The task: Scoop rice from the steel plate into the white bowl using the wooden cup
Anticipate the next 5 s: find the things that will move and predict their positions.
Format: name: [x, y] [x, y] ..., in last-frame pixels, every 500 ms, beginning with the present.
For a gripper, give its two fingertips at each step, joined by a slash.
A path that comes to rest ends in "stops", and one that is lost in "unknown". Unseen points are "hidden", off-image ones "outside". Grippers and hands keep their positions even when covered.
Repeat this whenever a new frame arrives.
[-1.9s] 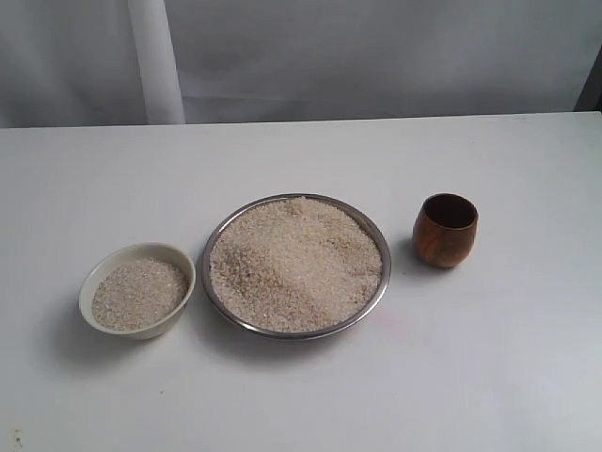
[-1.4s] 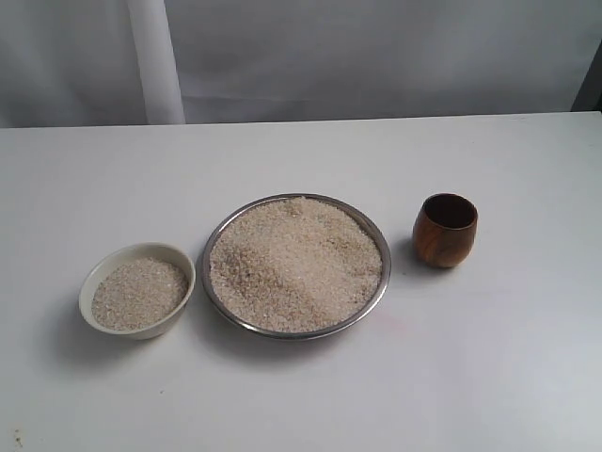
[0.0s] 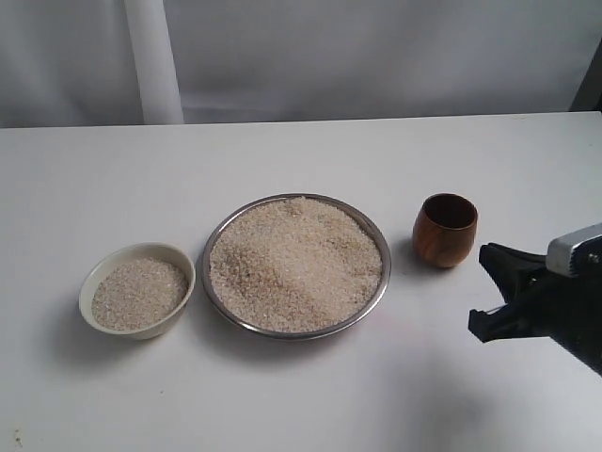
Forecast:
wooden cup: [445, 231] [445, 231] [445, 231] [445, 231] [445, 231] [445, 231] [445, 231] [445, 231] [445, 231] [444, 230] [448, 205]
robot's right gripper: [486, 252]/[486, 252] [478, 293]/[478, 293] [454, 297]/[523, 280] [446, 282]/[523, 263] [426, 245]/[500, 223] [423, 244]/[494, 227] [400, 235]/[466, 220] [396, 223]/[461, 210] [395, 230]/[460, 215] [404, 228]/[452, 217] [406, 209]/[455, 197]

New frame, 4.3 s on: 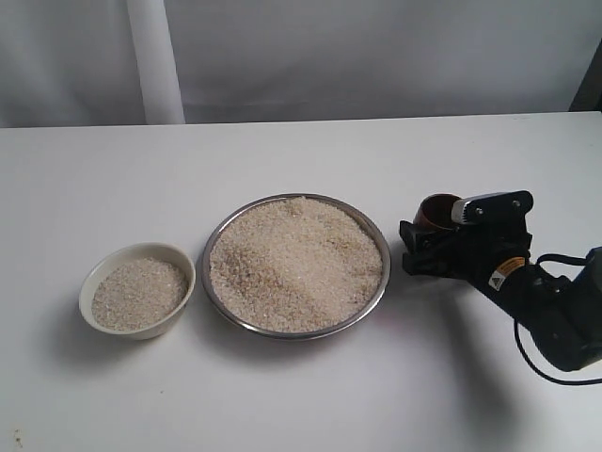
wooden cup: [444, 231] [443, 228] [454, 171] [465, 116] [421, 133] [381, 199] [358, 187] [354, 213] [351, 227] [329, 236] [303, 245]
robot's right gripper: [404, 228]/[452, 217] [404, 225]/[452, 214] [415, 181]/[468, 159] [459, 148]/[506, 94] [430, 159]/[444, 89] [373, 239]/[367, 175] [367, 218]/[347, 162] [367, 252]/[343, 204] [367, 259]/[342, 212] [350, 275]/[322, 228] [321, 286]/[299, 235]

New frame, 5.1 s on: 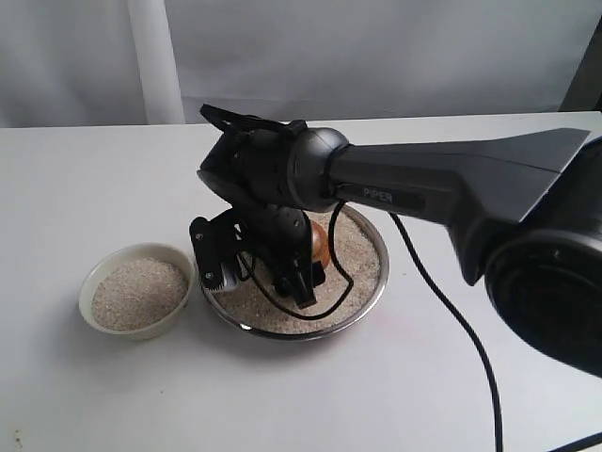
wooden cup: [297, 247] [282, 254] [273, 260] [267, 265] [272, 261] [275, 242] [275, 217] [256, 186] [208, 166] [157, 197] [162, 231]
robot's right gripper: [306, 287]/[287, 235] [282, 300]/[270, 246] [259, 306]/[262, 252] [248, 304]/[259, 254] [249, 294]/[266, 244] [249, 263]/[280, 218] [247, 237]/[288, 199] [227, 218]/[264, 171] [193, 208]/[207, 145] [154, 253]/[140, 190] [165, 252]/[130, 198]

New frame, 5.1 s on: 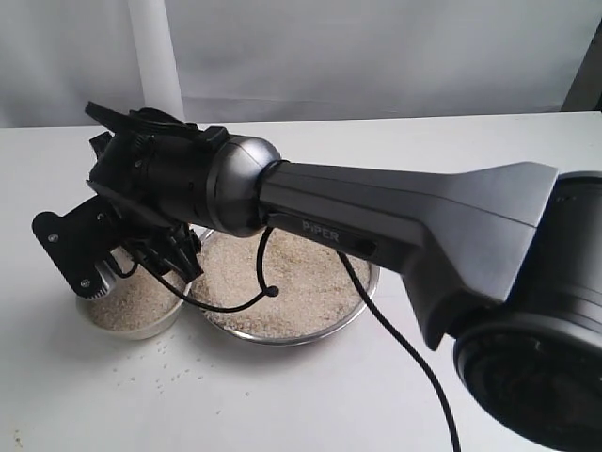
wooden cup: [163, 238] [159, 228] [156, 224] [148, 224] [142, 226] [137, 231] [148, 232] [220, 215] [292, 197] [346, 184] [329, 192]
robot's right gripper: [163, 247]/[127, 194] [164, 225]/[121, 175] [169, 220]/[123, 172] [160, 216]/[107, 173] [155, 203]/[92, 166] [159, 194]/[95, 159] [152, 240]/[135, 177] [191, 119]/[248, 83] [281, 132]/[327, 87] [344, 221]/[344, 163] [335, 224]/[317, 174]

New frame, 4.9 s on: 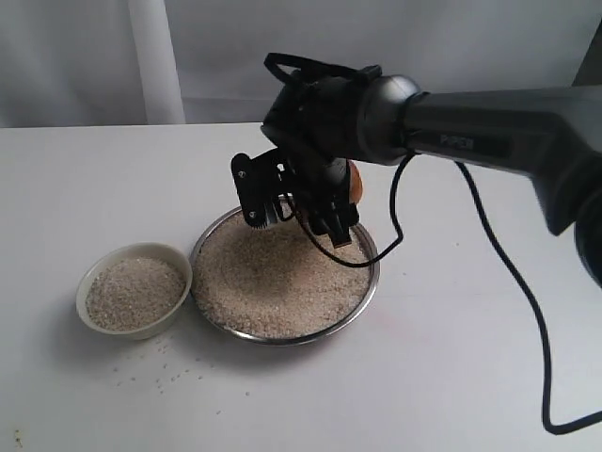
wooden cup: [329, 187] [327, 211] [311, 223] [289, 234] [275, 241] [267, 248] [261, 254] [263, 255] [271, 253] [292, 242] [281, 217]
robot's right gripper: [335, 219]/[319, 167] [338, 239]/[315, 192] [322, 250]/[298, 204] [297, 263]/[273, 215] [281, 273]/[256, 225] [269, 287]/[247, 237] [261, 295]/[246, 243] [254, 295]/[252, 241] [253, 290]/[260, 237] [270, 268]/[296, 217] [266, 255]/[300, 206]

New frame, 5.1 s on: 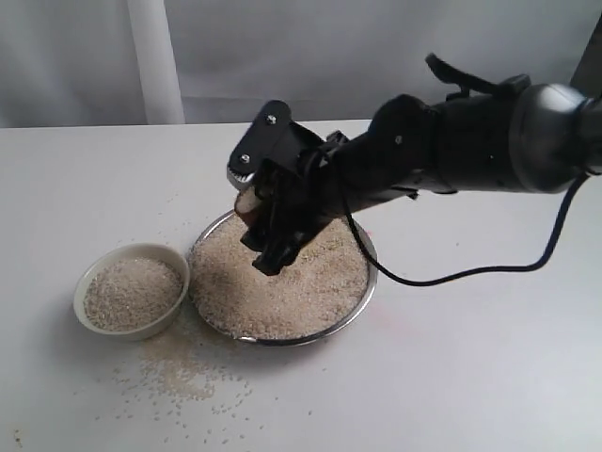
wooden cup: [277, 211] [193, 171] [165, 212] [156, 232] [147, 221] [143, 210] [145, 204] [142, 200] [148, 194] [178, 188] [202, 184]
robot's right gripper: [252, 245]/[282, 193] [184, 218]/[185, 152] [170, 248]/[150, 188] [169, 243]/[139, 187] [169, 239]/[127, 190] [169, 229]/[120, 186] [164, 223]/[110, 181] [160, 222]/[102, 183] [153, 218]/[93, 180] [140, 226]/[98, 170] [197, 201]/[225, 141]

